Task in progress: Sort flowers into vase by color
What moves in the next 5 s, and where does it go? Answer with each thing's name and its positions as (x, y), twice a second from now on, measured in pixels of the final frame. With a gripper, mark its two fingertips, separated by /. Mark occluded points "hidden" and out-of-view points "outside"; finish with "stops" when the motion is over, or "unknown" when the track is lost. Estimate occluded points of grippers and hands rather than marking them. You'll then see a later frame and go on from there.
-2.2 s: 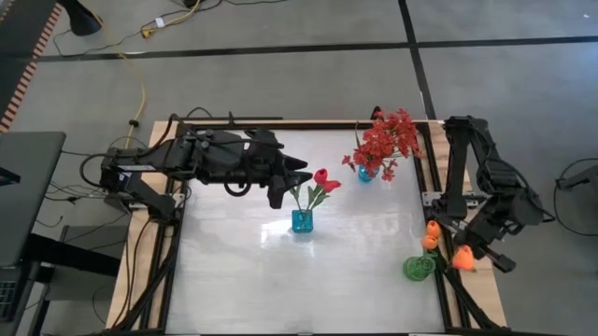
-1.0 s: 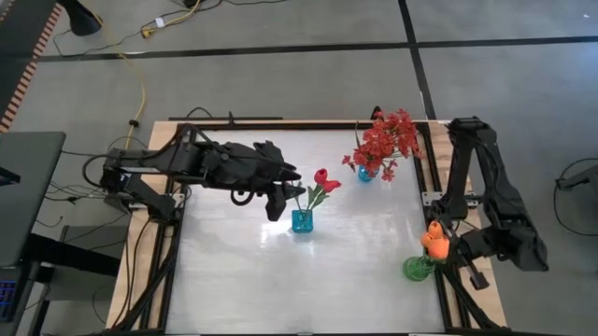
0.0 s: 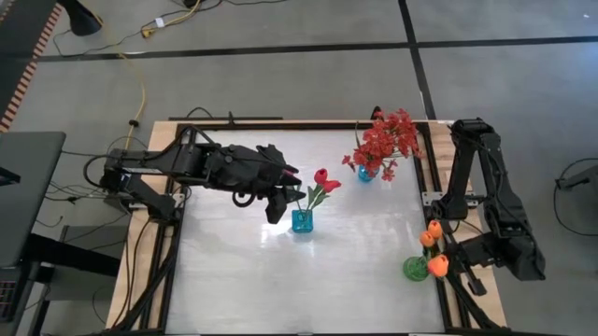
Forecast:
orange tulip: (435, 265) (427, 263) (423, 259) (417, 267) (420, 273) (426, 273) stops
robot's left gripper: (301, 183)/(305, 194) (301, 184)/(305, 195) (301, 185)/(305, 196) (301, 184)/(305, 196) (301, 184)/(305, 196) (301, 184)/(305, 196) (301, 183)/(305, 196) (302, 188)/(304, 202) (293, 194)/(290, 210) (276, 185)/(274, 201) (255, 171)/(254, 186)
robot's right gripper: (427, 269)/(427, 269) (425, 267)/(424, 266) (425, 269)/(424, 266) (426, 269)/(424, 266) (427, 272)/(424, 266) (445, 282)/(441, 277) (463, 276)/(457, 272) (457, 244)/(452, 240) (413, 240)/(410, 235) (391, 201)/(389, 196) (390, 175)/(390, 174)

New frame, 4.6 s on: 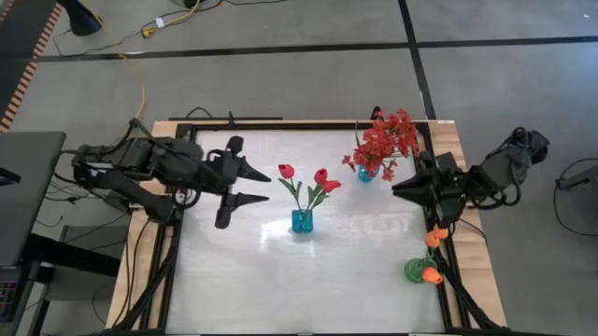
robot's left gripper: (272, 182)/(270, 198) (252, 169)/(251, 182) (256, 166)/(257, 177) (259, 164)/(262, 175) (259, 156)/(263, 169) (270, 160)/(274, 173) (265, 167)/(268, 179) (244, 171)/(247, 180) (237, 179)/(238, 189) (232, 181)/(235, 190) (231, 182)/(234, 191)
robot's right gripper: (393, 195)/(391, 190) (391, 174)/(391, 173) (387, 185)/(387, 185) (408, 184)/(408, 184) (392, 187)/(392, 187) (380, 192)/(380, 191) (375, 196)/(375, 196) (374, 194)/(374, 194) (374, 188)/(374, 187) stops

